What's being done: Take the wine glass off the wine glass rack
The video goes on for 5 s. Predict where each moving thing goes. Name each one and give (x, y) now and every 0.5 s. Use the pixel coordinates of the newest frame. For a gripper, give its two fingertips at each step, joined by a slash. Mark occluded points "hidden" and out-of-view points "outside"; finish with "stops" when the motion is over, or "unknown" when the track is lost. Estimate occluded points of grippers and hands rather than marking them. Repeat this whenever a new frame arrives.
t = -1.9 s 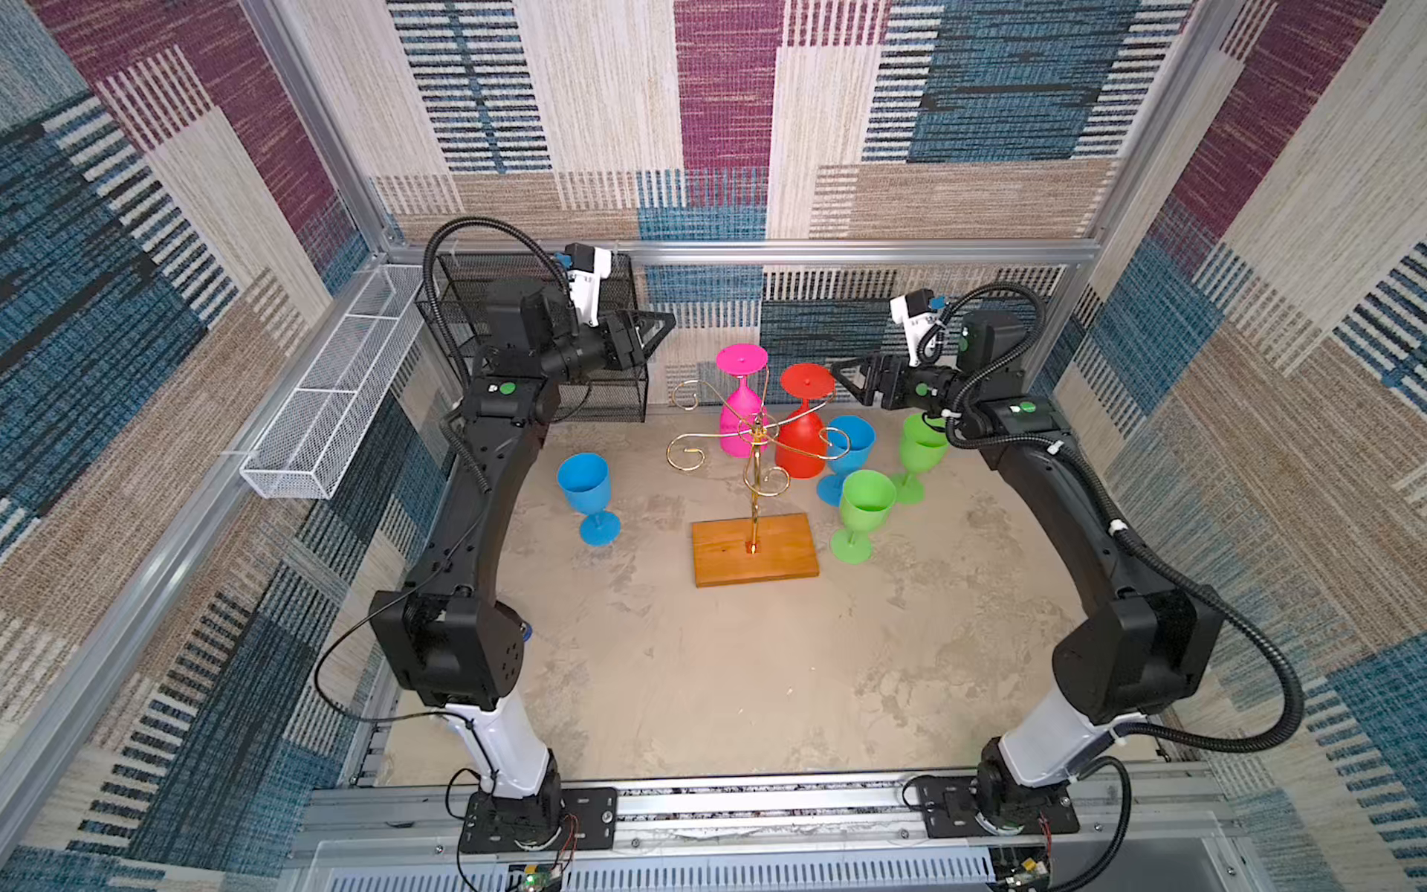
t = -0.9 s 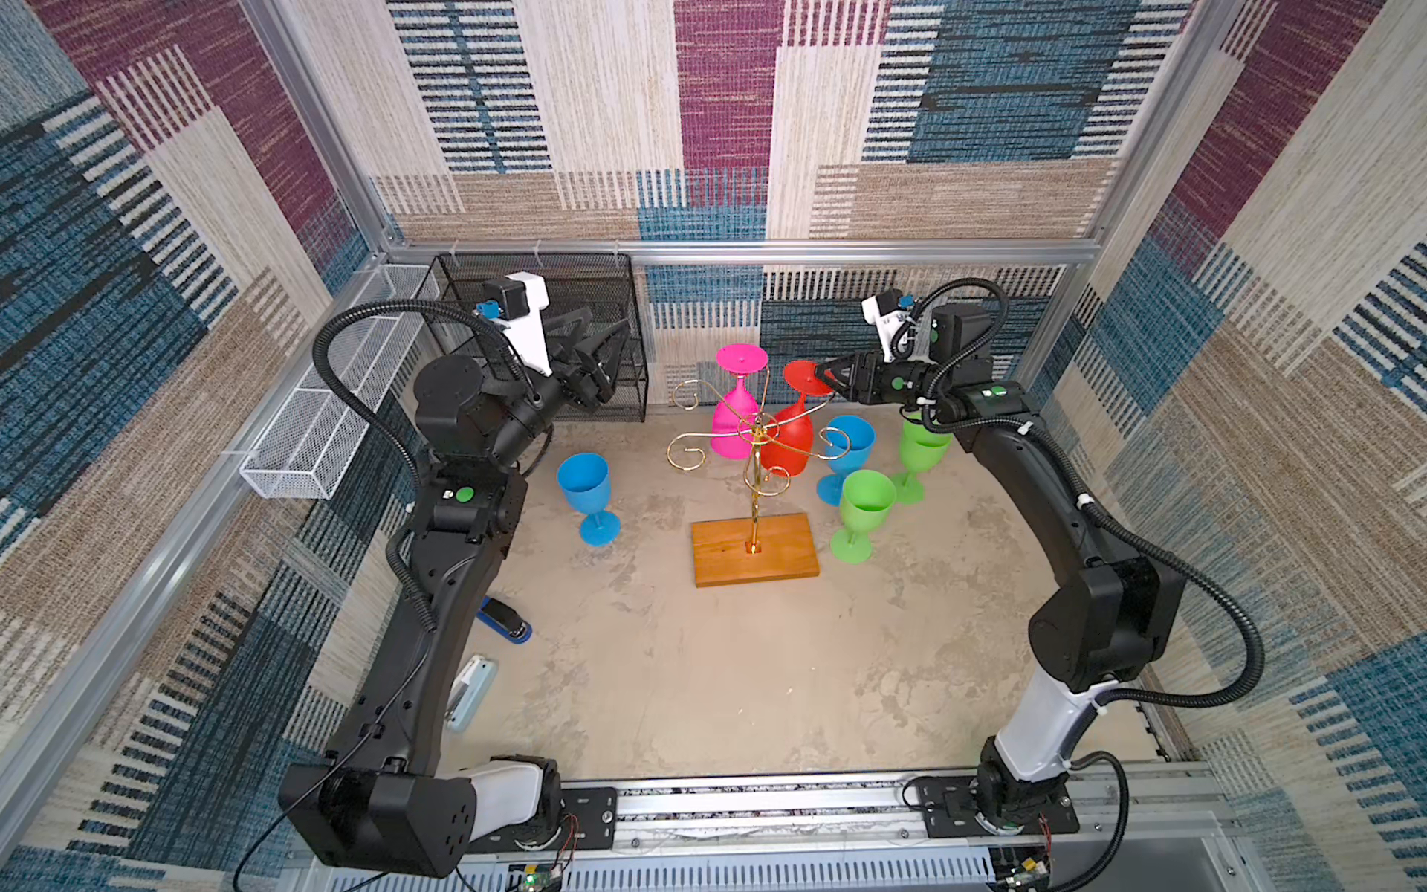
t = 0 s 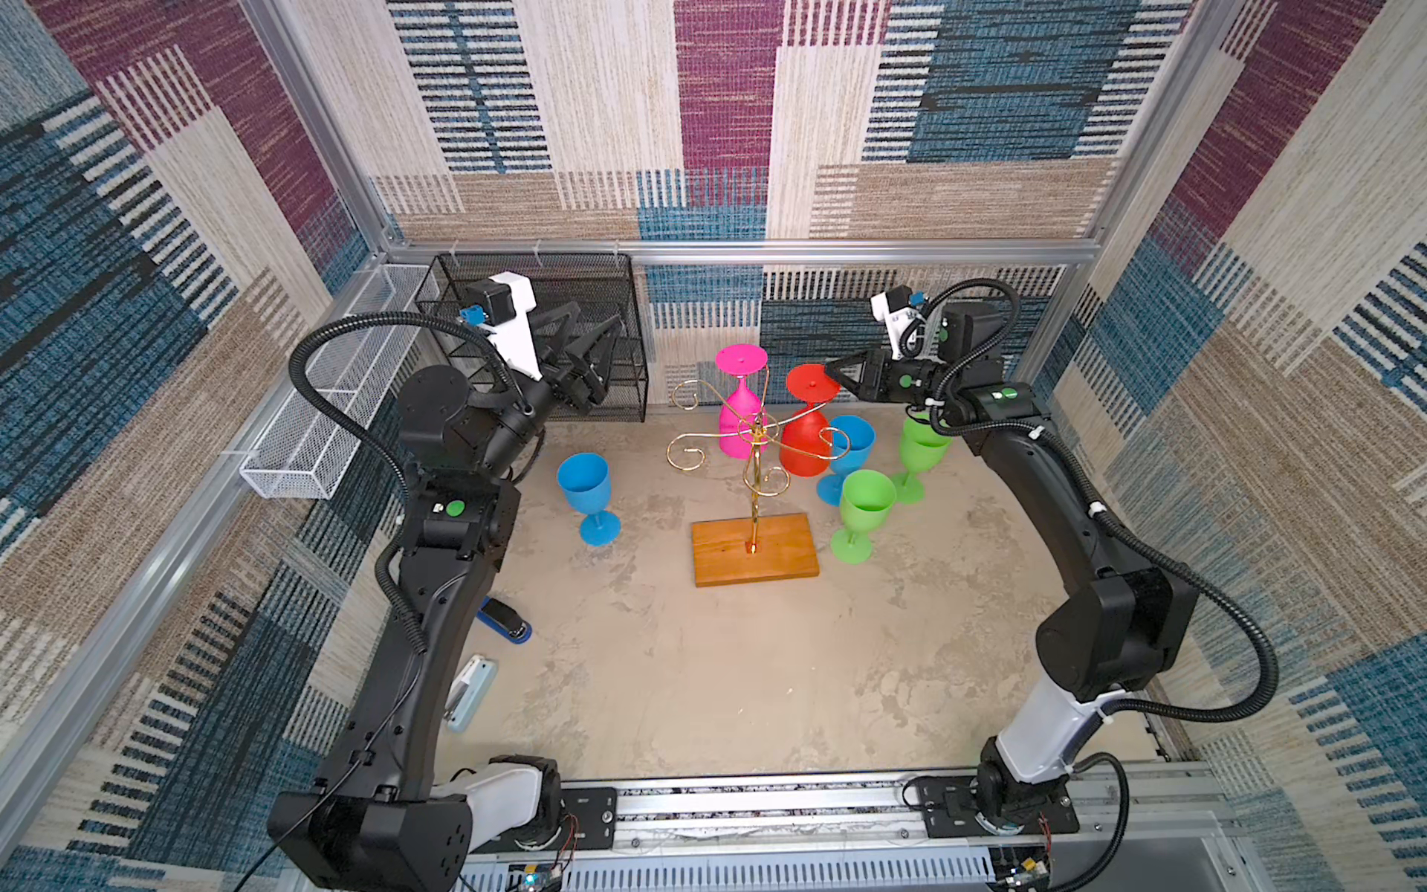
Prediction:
red wine glass: (807, 424) (810, 424) (803, 424) (798, 417) (814, 400) stops

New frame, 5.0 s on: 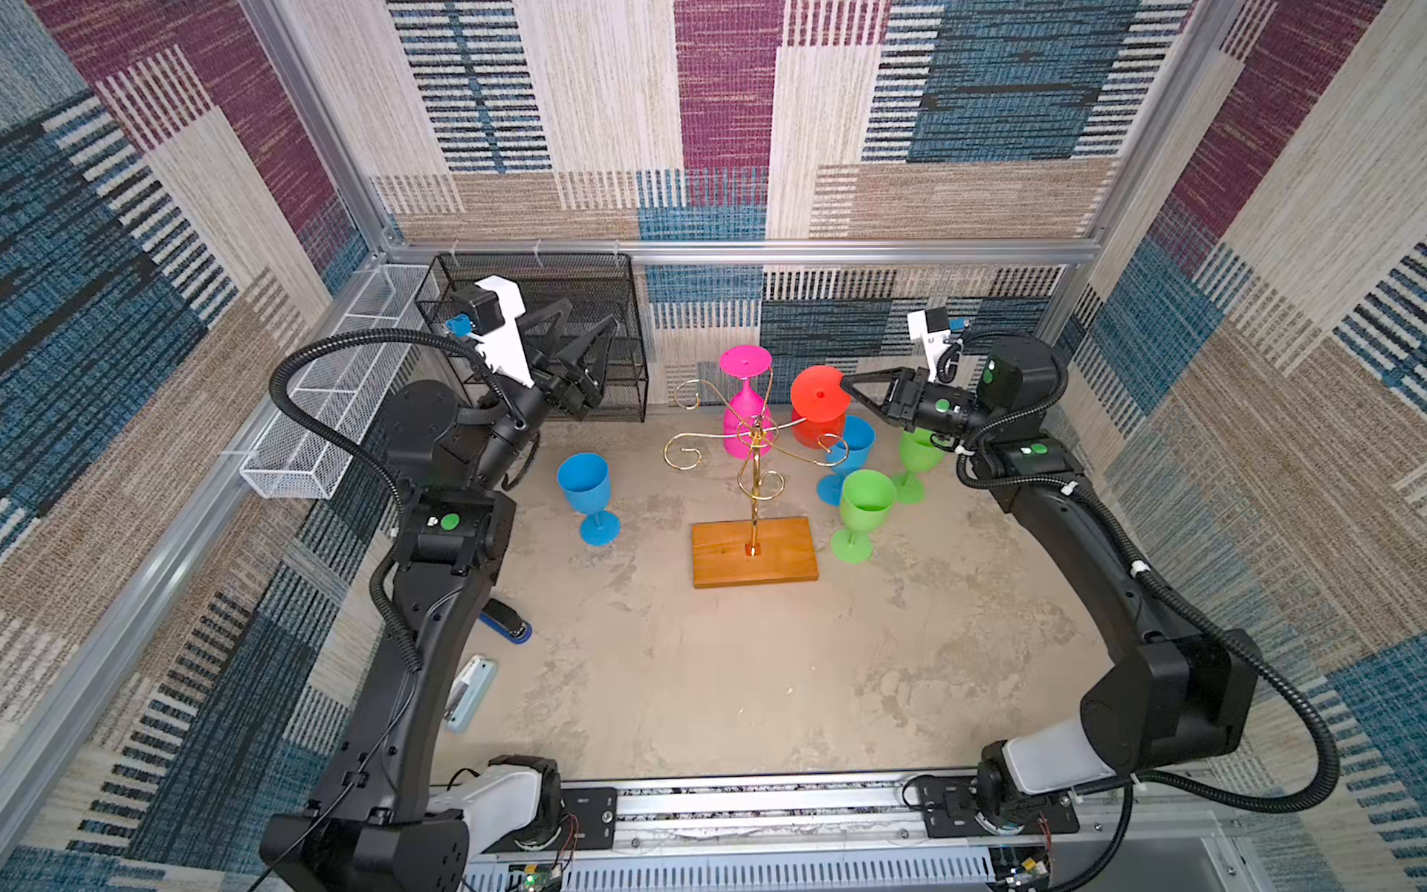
red wine glass: (821, 406) (796, 406) (789, 375) (816, 343) (836, 297) (807, 297) (765, 306) (752, 299) (731, 297) (717, 303) (716, 307)
robot's left gripper: (568, 304)/(612, 321) (565, 303)/(610, 320) (561, 303)/(607, 319) (566, 305)/(608, 318) (643, 299)/(657, 312) (716, 321)/(715, 331) (737, 330)/(736, 339) (739, 330)/(738, 331) (715, 302)/(715, 302) stops
robot's right gripper: (842, 381)/(842, 382) (819, 381)/(819, 382) (812, 351)/(812, 352) (834, 324)/(835, 324) (862, 285)/(863, 285) (834, 296)/(835, 294) (784, 312)/(785, 310) (764, 313)/(765, 311) (803, 376)/(853, 323) (753, 382)/(805, 312) (712, 365)/(758, 297)

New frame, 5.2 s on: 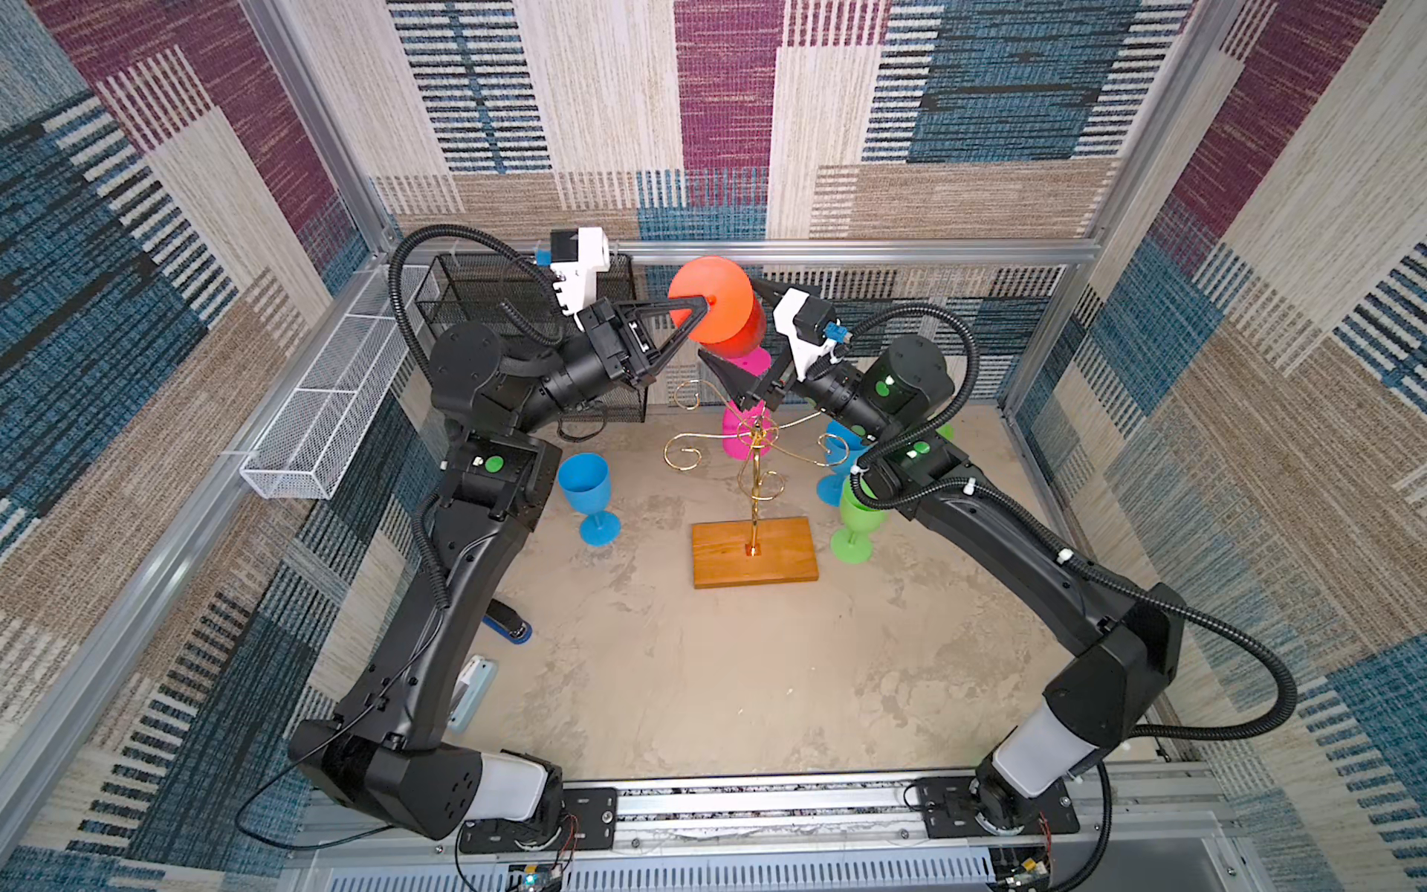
red wine glass: (716, 308) (719, 310) (734, 301) (759, 297) (771, 338) (756, 375) (745, 385) (751, 379) (729, 361) stops
robot's left gripper: (705, 304)/(704, 304) (704, 304)/(704, 303) (698, 300)/(694, 292) (658, 306)/(675, 321) (686, 305)/(710, 342) (696, 317)/(715, 351) (707, 345)/(712, 353) (699, 340)/(700, 343) (650, 320)/(652, 322) (638, 335)/(640, 337) (647, 344)/(649, 346)
robot's right gripper: (700, 350)/(749, 282) (696, 335)/(737, 284) (705, 336)/(742, 290) (729, 334)/(768, 294) (750, 387)/(786, 352) (730, 427)/(763, 393) (722, 435)/(753, 403) (730, 436)/(772, 392) (811, 420)/(859, 369) (807, 409)/(838, 379) (770, 382)/(790, 362)

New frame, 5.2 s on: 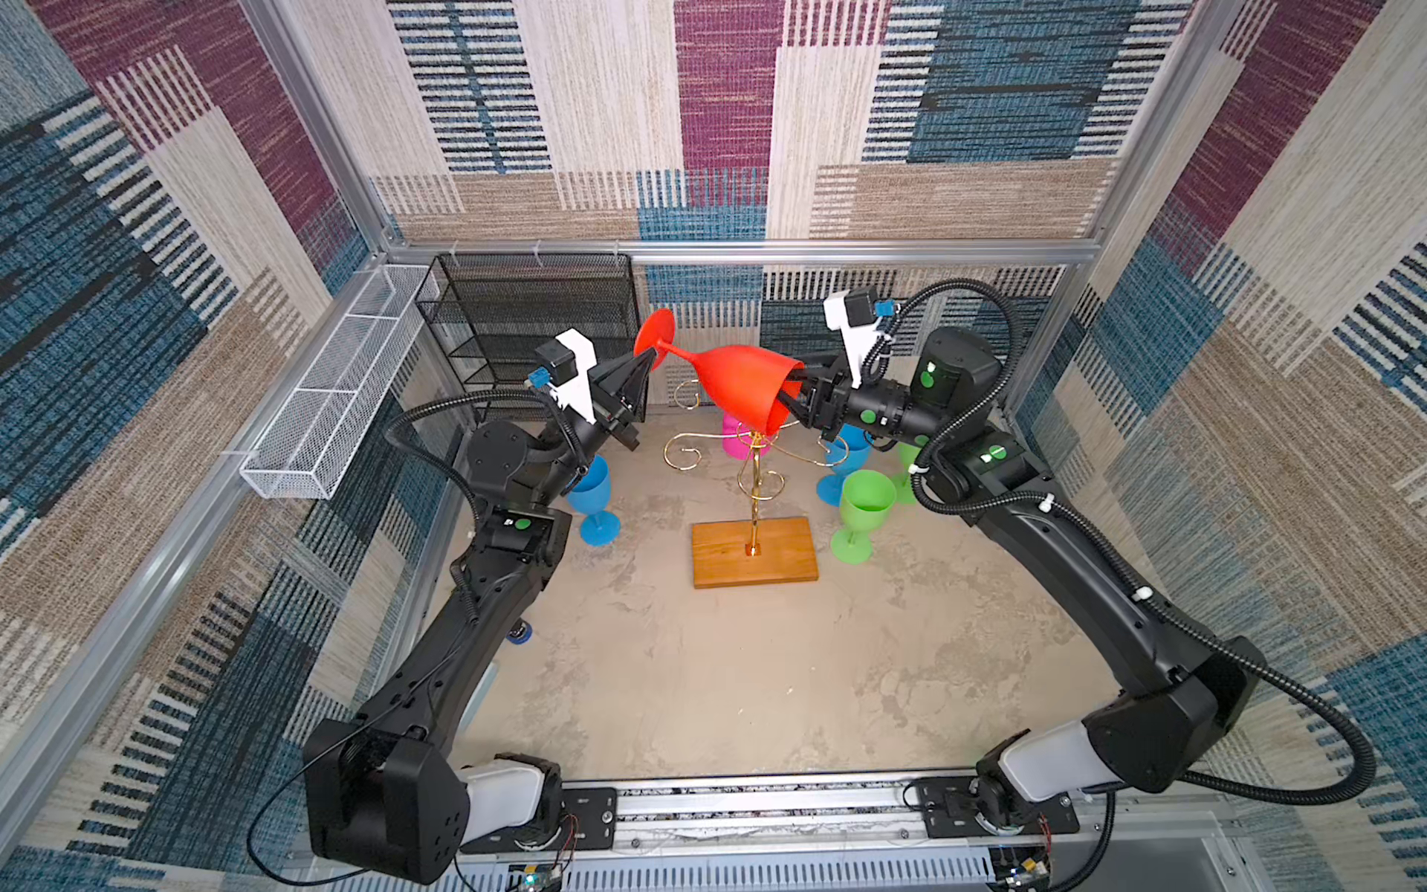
red wine glass: (729, 375) (725, 372) (854, 343) (941, 396) (953, 465) (959, 496) (974, 499) (972, 481) stops
robot's left gripper: (651, 349)/(653, 350) (647, 348)/(664, 361) (592, 347)/(649, 380) (514, 370)/(585, 384) (497, 397)/(565, 403) (499, 402)/(566, 408) (502, 404)/(569, 411) (506, 407)/(574, 416) (503, 407)/(571, 417) (503, 409)/(572, 418) (502, 389)/(571, 397)
robot's right gripper: (760, 376)/(771, 364) (755, 363)/(757, 361) (868, 327)/(871, 325) (980, 396)/(984, 397) (976, 477)/(981, 477) (991, 502)/(995, 503) (1001, 504)/(1004, 504) (1003, 479)/(1006, 479) (1002, 476)/(1006, 477) (995, 449)/(1020, 453) (998, 382)/(1048, 398)

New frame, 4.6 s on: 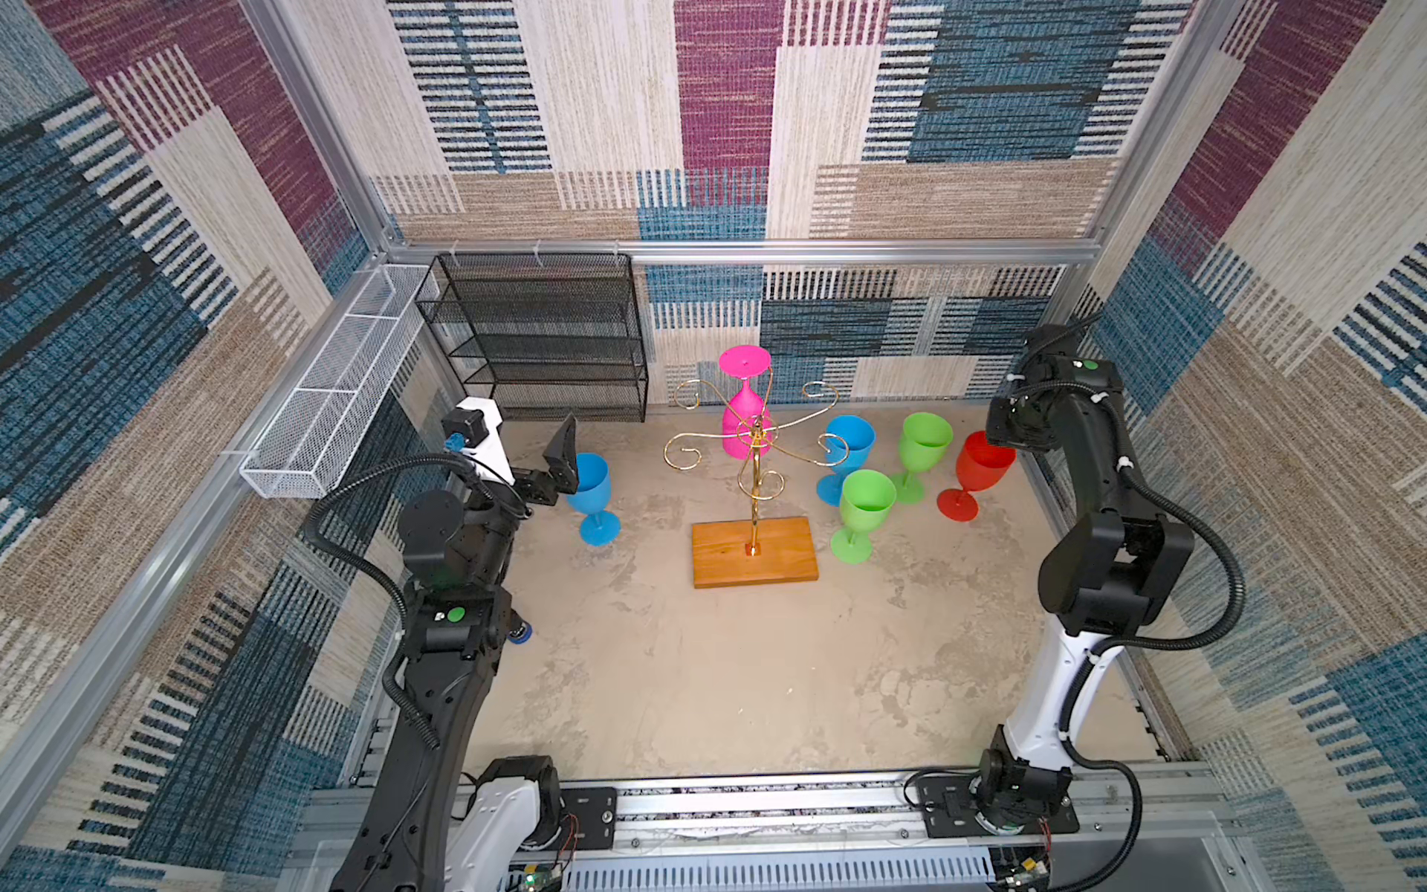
pink wine glass: (747, 404) (747, 404) (747, 404) (747, 404) (747, 404) (747, 404) (744, 402) (739, 398) (744, 387) (748, 377) (751, 371)
robot's left gripper: (502, 410)/(570, 418) (513, 375)/(577, 384) (570, 371)/(611, 380) (557, 386)/(604, 397) (554, 392)/(602, 403) stops
robot's right gripper: (996, 440)/(1022, 445) (990, 375)/(1043, 392) (885, 334)/(915, 333) (793, 333)/(813, 331) (761, 356)/(775, 356) (754, 358)/(764, 359) (755, 355)/(762, 356) (758, 353)/(761, 354) (760, 345)/(761, 346) (761, 343)/(762, 344) (765, 333)/(765, 334)

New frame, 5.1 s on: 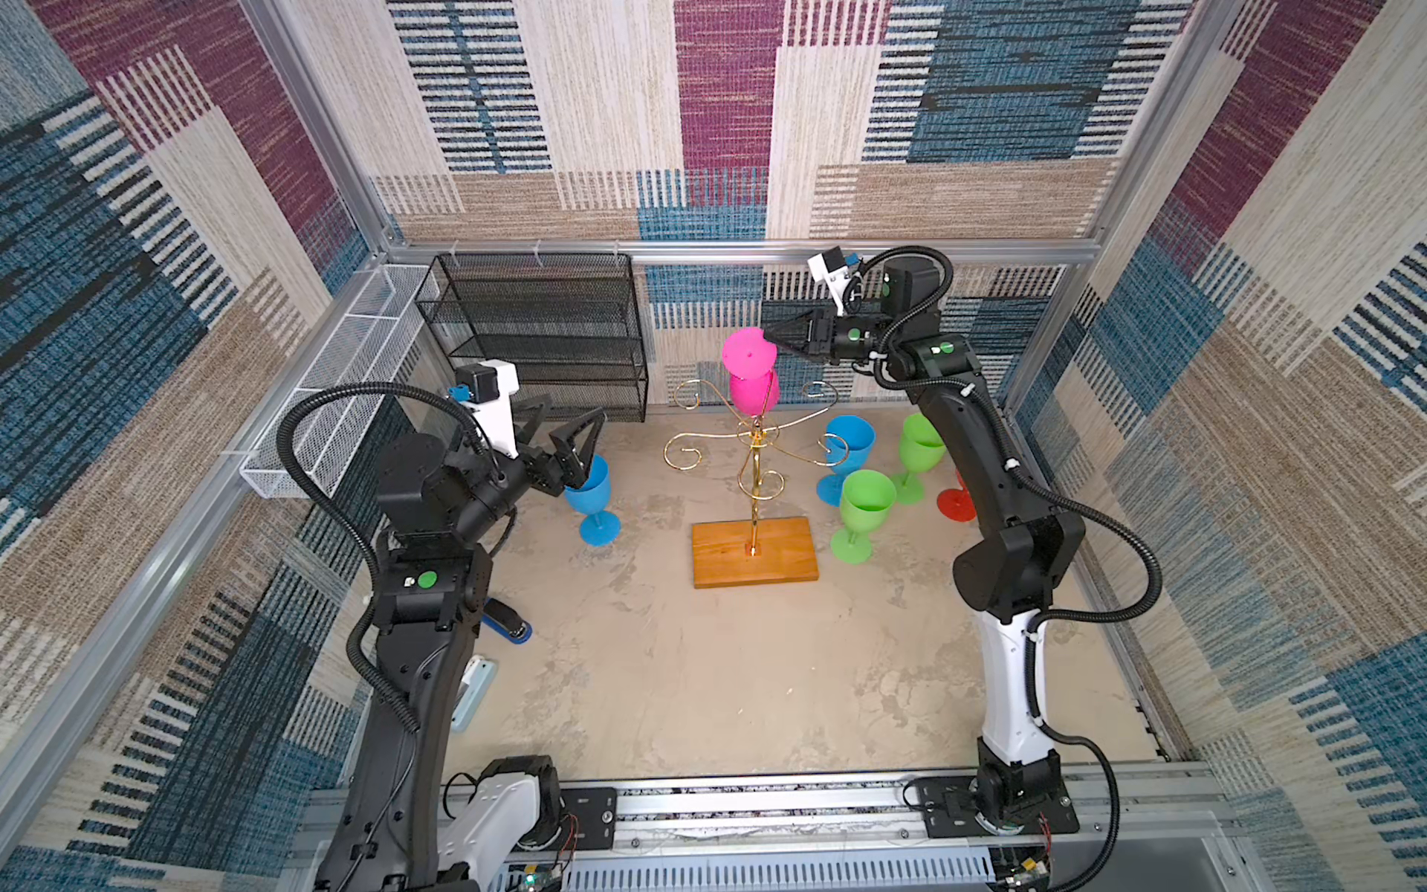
pink wine glass: (751, 370) (758, 372) (765, 372) (762, 379) (752, 384) (731, 384) (724, 353) (720, 336) (726, 320) (716, 323) (707, 326)
robot's left gripper: (550, 399)/(600, 414) (547, 399)/(598, 414) (548, 401)/(599, 416) (544, 401)/(597, 416) (540, 399)/(593, 414) (537, 394)/(589, 406) (551, 387)/(596, 400) (581, 371)/(607, 378) (649, 343)/(659, 348) (685, 331)/(691, 333) (704, 331)/(706, 332)
robot's right gripper: (765, 333)/(766, 334) (772, 333)/(773, 334) (778, 333)/(779, 334) (781, 344)/(781, 344) (767, 353)/(768, 354) (749, 345)/(750, 345) (739, 320)/(740, 320) (738, 306)/(738, 306) (751, 288)/(752, 288) (738, 297)/(739, 296) (726, 302)/(726, 302)

